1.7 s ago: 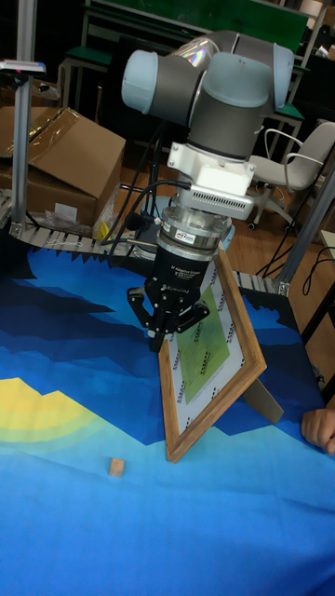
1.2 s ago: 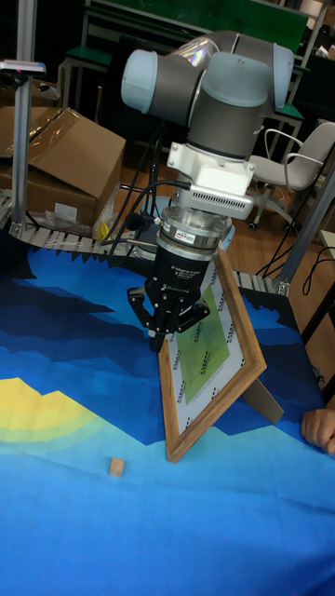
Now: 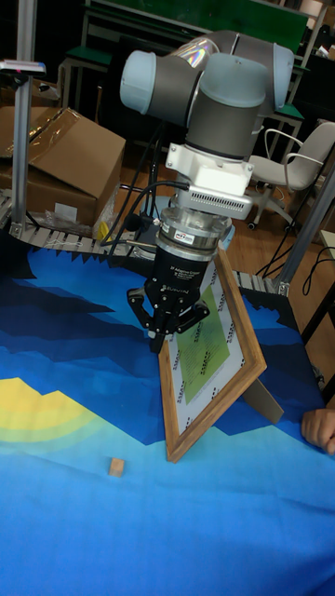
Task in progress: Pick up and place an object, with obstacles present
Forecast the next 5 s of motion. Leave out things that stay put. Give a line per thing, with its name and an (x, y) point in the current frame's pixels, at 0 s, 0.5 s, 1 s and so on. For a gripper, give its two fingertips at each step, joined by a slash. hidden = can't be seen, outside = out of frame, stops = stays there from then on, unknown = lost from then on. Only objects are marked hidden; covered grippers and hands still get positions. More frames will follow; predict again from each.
black two-finger gripper: (153, 352)/(158, 353) (153, 352)/(158, 353) (154, 352)/(158, 353) (155, 352)/(159, 353) (156, 352)/(160, 353) (157, 350)/(162, 351) (148, 361)/(160, 363) (137, 377)/(158, 378) (131, 389)/(154, 390) (127, 401)/(149, 403) (122, 418)/(144, 419)

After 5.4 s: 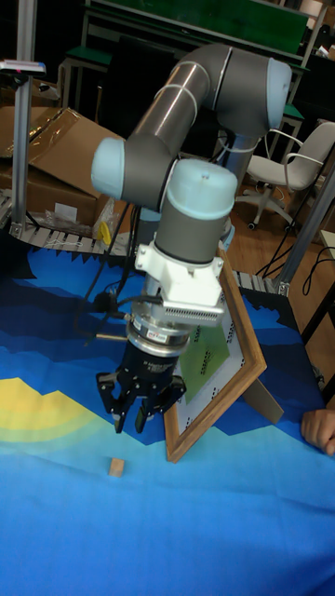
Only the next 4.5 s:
small wooden cube: (117, 467) (117, 467) (117, 467) (117, 467) (117, 467) (117, 467) (118, 463) (119, 459) (120, 455) (139, 431)
black two-finger gripper: (118, 432)/(139, 433) (117, 438)/(137, 438) (115, 444)/(135, 443) (114, 449)/(133, 448) (109, 458)/(131, 457) (105, 467)/(128, 466) (107, 463)/(128, 462) (110, 459)/(129, 458) (113, 456)/(129, 455) (131, 431)/(147, 431)

